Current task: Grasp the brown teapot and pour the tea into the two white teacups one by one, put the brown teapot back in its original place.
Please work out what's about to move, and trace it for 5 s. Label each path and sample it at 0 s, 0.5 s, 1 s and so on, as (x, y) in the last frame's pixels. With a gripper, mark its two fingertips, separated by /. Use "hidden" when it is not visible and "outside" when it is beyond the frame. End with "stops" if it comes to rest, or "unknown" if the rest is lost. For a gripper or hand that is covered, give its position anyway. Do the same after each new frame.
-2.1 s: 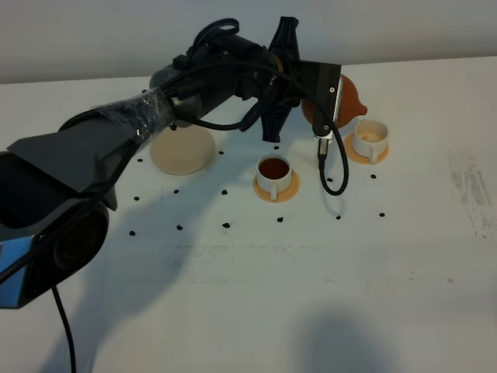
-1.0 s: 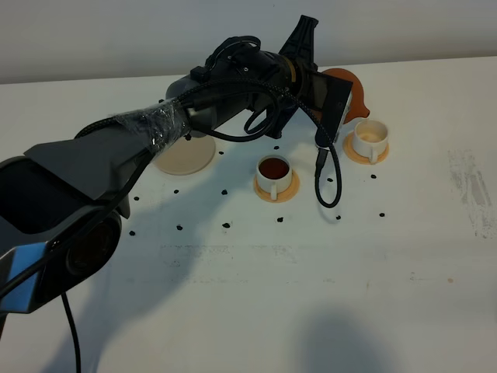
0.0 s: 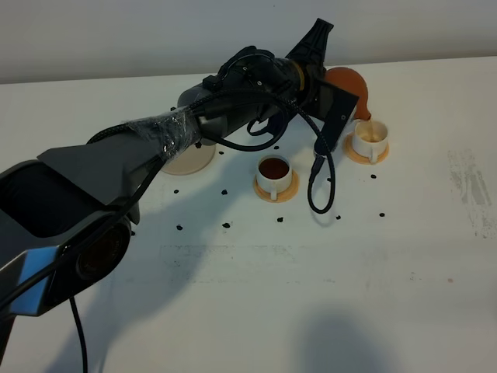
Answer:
brown teapot: (339, 92) (341, 90) (342, 88) (344, 86) stops
black robot gripper: (308, 81)/(312, 72) (310, 79)/(314, 70) (312, 76)/(317, 68) (314, 74)/(319, 66) (315, 73)/(320, 65) (315, 72)/(321, 64) stops

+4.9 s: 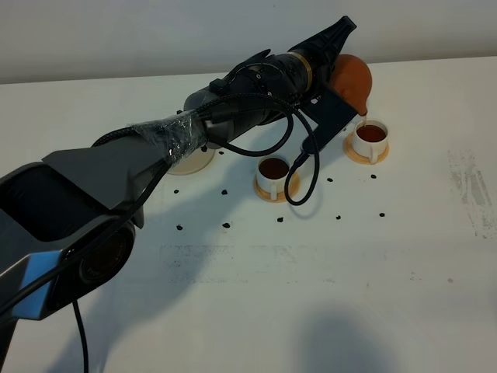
brown teapot: (344, 81) (342, 90) (342, 96) (341, 117) (344, 135) (341, 152) (338, 166) (337, 175) (334, 137) (275, 110) (224, 109)
black robot gripper: (318, 66)/(323, 58) (312, 78)/(317, 69) (308, 94)/(308, 85) (307, 127)/(304, 118) (312, 154)/(305, 147) (310, 172)/(302, 164) (309, 186)/(301, 178) (308, 195)/(300, 187) (304, 161)/(295, 154) (249, 133)/(241, 126) (201, 133)/(192, 126)

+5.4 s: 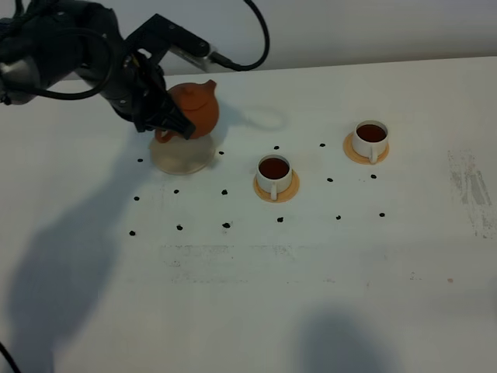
brown teapot: (189, 111) (179, 121) (174, 129) (175, 135) (177, 141) (176, 142) stops
black robot gripper: (169, 135)/(159, 129) (161, 144)/(151, 138) (157, 151)/(147, 146) (158, 156)/(149, 151) (159, 161)/(150, 156) (145, 146)/(132, 143) (130, 131)/(115, 129) (116, 116)/(97, 116) (53, 124)/(28, 126) outside outside

